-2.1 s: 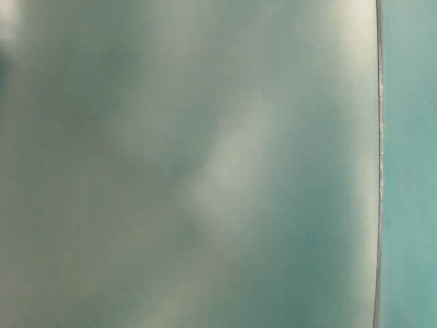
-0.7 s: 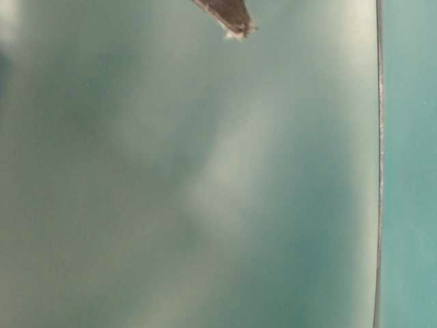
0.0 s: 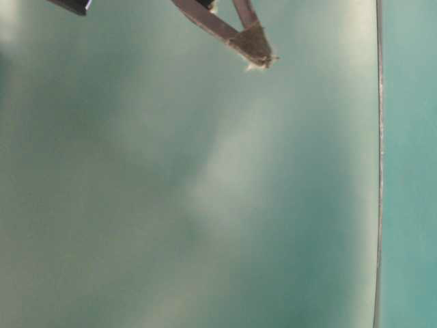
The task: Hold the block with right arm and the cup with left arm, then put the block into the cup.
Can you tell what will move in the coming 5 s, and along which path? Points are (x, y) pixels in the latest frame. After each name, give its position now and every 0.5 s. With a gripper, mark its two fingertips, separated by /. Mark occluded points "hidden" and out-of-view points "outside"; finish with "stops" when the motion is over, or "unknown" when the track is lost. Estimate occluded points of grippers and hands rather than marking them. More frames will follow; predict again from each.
right gripper: (265, 64)/(268, 61) (280, 70)/(283, 67) (301, 79)/(304, 76) (330, 91)/(333, 87) (332, 97)/(336, 92) (348, 106)/(352, 101) (386, 117)/(389, 103) (421, 121)/(423, 88) (436, 138)/(436, 100) (436, 159)/(436, 129) (436, 162)/(436, 140)

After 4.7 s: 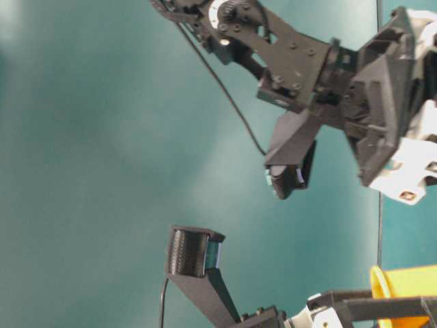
orange block: hidden hidden (326, 147) (309, 151) (292, 156) hidden hidden hidden hidden hidden hidden
yellow-orange plastic cup: (418, 302) (410, 291) (395, 256) (385, 219) (375, 181) (369, 165) (366, 164) (363, 162) (365, 169) (368, 177) (371, 191)
right gripper: (436, 167)/(436, 143) (436, 157)/(436, 137) (338, 157)/(337, 127) (316, 163)/(319, 137) (295, 170)/(304, 147) (290, 173)/(300, 155) (297, 173)/(304, 160) (303, 174)/(308, 166) (292, 144)/(299, 134) (280, 113)/(290, 102) (275, 100)/(286, 88)
left gripper: (436, 305)/(436, 297) (436, 290)/(436, 284) (430, 252)/(422, 250) (420, 214)/(412, 216) (409, 176)/(402, 181) (403, 158)/(396, 166) (399, 155)/(392, 163) (395, 152)/(389, 161) (397, 161)/(392, 169) (400, 170)/(394, 176) (403, 187)/(396, 191)

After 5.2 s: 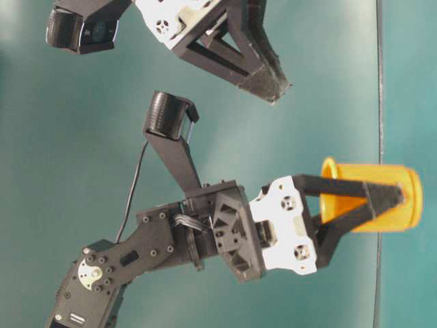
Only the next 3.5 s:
yellow-orange plastic cup: (371, 197) (365, 190) stops
left gripper: (404, 195)/(397, 198) (398, 186)/(392, 190) stops

